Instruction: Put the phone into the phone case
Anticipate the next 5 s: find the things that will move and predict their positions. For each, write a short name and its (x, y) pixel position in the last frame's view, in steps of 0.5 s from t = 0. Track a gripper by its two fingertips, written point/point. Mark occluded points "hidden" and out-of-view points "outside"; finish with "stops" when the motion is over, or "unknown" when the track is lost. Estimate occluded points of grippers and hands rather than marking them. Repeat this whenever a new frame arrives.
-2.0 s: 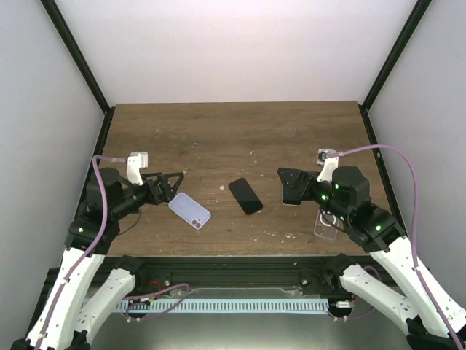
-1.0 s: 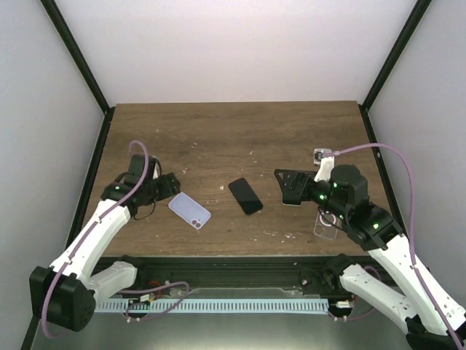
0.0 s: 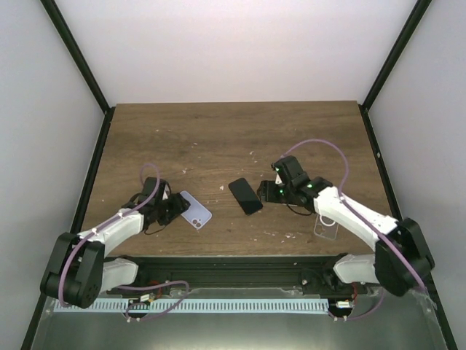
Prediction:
lavender phone case: (192, 210) (199, 207) (209, 208) (215, 210) (219, 211) stops
black phone: (245, 196) (245, 196) (245, 196) (245, 196) (245, 196) (246, 197) (245, 200) (228, 207) (218, 209) stops
robot's left gripper: (178, 212)/(189, 204) (186, 205)/(193, 201) (198, 206)/(204, 202) (202, 217)/(209, 212) (211, 224)/(218, 219) (212, 225)/(220, 218) (196, 216)/(208, 208) (186, 216)/(202, 205) (182, 216)/(197, 206) (182, 218)/(196, 207) (184, 219)/(197, 211)
robot's right gripper: (258, 192)/(275, 193) (243, 194)/(260, 193) (239, 196)/(260, 193) (236, 198)/(255, 193) (235, 198)/(256, 192) (236, 199)/(255, 192) (236, 202)/(254, 196) (214, 206)/(233, 203) (207, 208)/(226, 207) (208, 210)/(227, 209) (206, 208)/(231, 205)

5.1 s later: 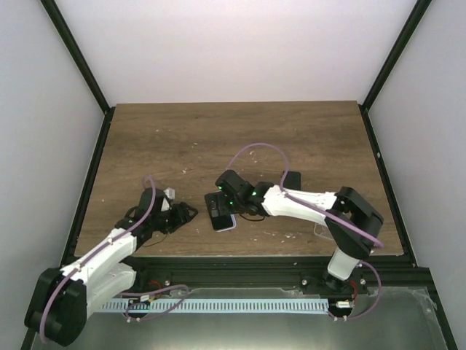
robot's left gripper: (187, 218)/(197, 211) (198, 213)/(203, 210) (204, 213)/(208, 211) (208, 212)/(208, 212) (208, 211)/(209, 210) (210, 208)/(210, 208) (214, 208)/(214, 208) (207, 209)/(211, 208) (203, 213)/(205, 212) (206, 212)/(206, 212) (202, 216)/(205, 214)
robot's right gripper: (211, 206)/(233, 203) (225, 205)/(236, 204) (223, 210)/(232, 209) (221, 213)/(228, 213) stops

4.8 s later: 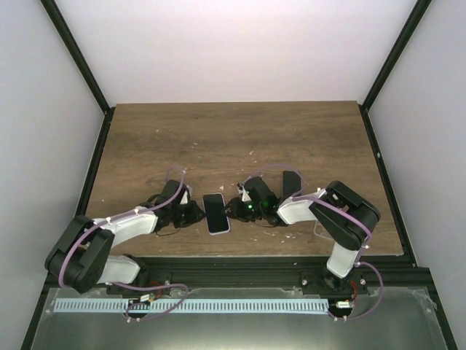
lavender phone case: (216, 214) (217, 214) (217, 214) (214, 213) (213, 213) (212, 213) (211, 213) (210, 204) (213, 204) (216, 207) (216, 202)
black phone: (216, 213) (216, 213) (216, 213) (213, 212) (213, 212) (212, 212) (210, 212) (209, 204) (212, 204) (216, 207) (216, 202)
robot's left gripper: (201, 216)/(205, 214) (204, 215)/(208, 213) (207, 214)/(207, 214) (204, 215)/(206, 214) (204, 215)/(205, 214) (202, 216)/(205, 214) (202, 216)/(205, 215) (196, 212)/(206, 206) (195, 193)/(201, 192) (199, 193)/(199, 193) (200, 193)/(202, 193)
robot's right gripper: (222, 212)/(227, 213) (221, 212)/(227, 214) (220, 211)/(227, 214) (218, 210)/(223, 212) (217, 210)/(223, 213) (215, 208)/(220, 211) (212, 213)/(216, 215) (215, 210)/(215, 210) (221, 209)/(221, 208) (224, 211)/(224, 211) (224, 207)/(224, 207)

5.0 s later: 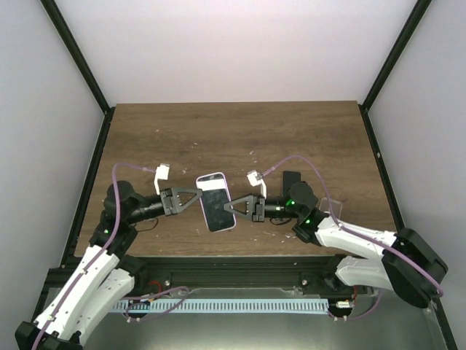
lavender phone case: (216, 202) (214, 182) (213, 181) (214, 183) (213, 190) (212, 190) (213, 190) (213, 193) (209, 195) (197, 191) (193, 193)
black phone: (216, 202) (214, 182) (213, 181) (214, 183) (213, 190) (212, 190) (213, 190) (213, 193) (209, 195) (197, 190) (193, 192)
robot's left gripper: (200, 193)/(202, 193) (205, 201)/(205, 200) (205, 202)/(205, 202) (203, 200)/(205, 200) (205, 195)/(206, 195) (205, 193)/(205, 193) (205, 192)/(206, 192) (203, 192)/(204, 192) (204, 193)/(205, 192) (189, 191)/(191, 190) (185, 194)/(190, 191)
robot's right gripper: (224, 206)/(224, 206) (222, 188)/(222, 187) (221, 185)/(221, 185) (221, 188)/(221, 187) (220, 197)/(220, 197) (223, 206)/(224, 205) (226, 209)/(226, 210) (226, 210)/(231, 211) (237, 204)/(250, 205) (243, 205)/(260, 205) (252, 200)/(274, 204)

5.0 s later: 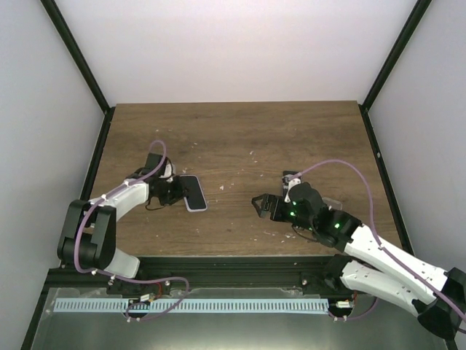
clear case with white ring: (328, 219) (328, 219) (328, 219) (328, 219) (328, 219) (329, 219) (329, 219) (322, 217) (286, 208) (263, 210) (257, 211)
robot's left gripper: (184, 195)/(190, 191) (171, 191)/(191, 181) (172, 183)/(191, 180) (171, 185)/(190, 183) (169, 184)/(188, 182) (168, 183)/(187, 182) stops
robot's right gripper: (253, 200)/(275, 204) (270, 194)/(295, 201) (301, 193)/(315, 199) (315, 194)/(321, 197) (316, 198)/(321, 201) (321, 195)/(327, 198) (321, 201)/(326, 203) (320, 200)/(320, 200) (277, 188)/(277, 188) (246, 196)/(246, 196) (244, 193)/(258, 193)

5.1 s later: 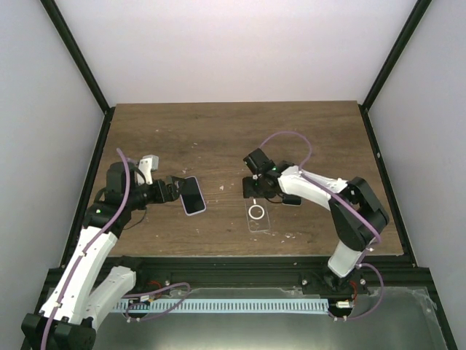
black phone with silver edge: (292, 188) (292, 188) (292, 188) (292, 188) (292, 188) (292, 188) (287, 190) (264, 204) (256, 213) stops
robot's right gripper: (245, 191)/(260, 192) (266, 180)/(292, 184) (279, 186)/(304, 190) (282, 187)/(302, 190) (283, 187)/(302, 189) (283, 187)/(302, 188) (278, 188)/(297, 190) (249, 203)/(269, 202) (244, 215)/(264, 213) (246, 212)/(266, 210) (247, 211)/(267, 210)

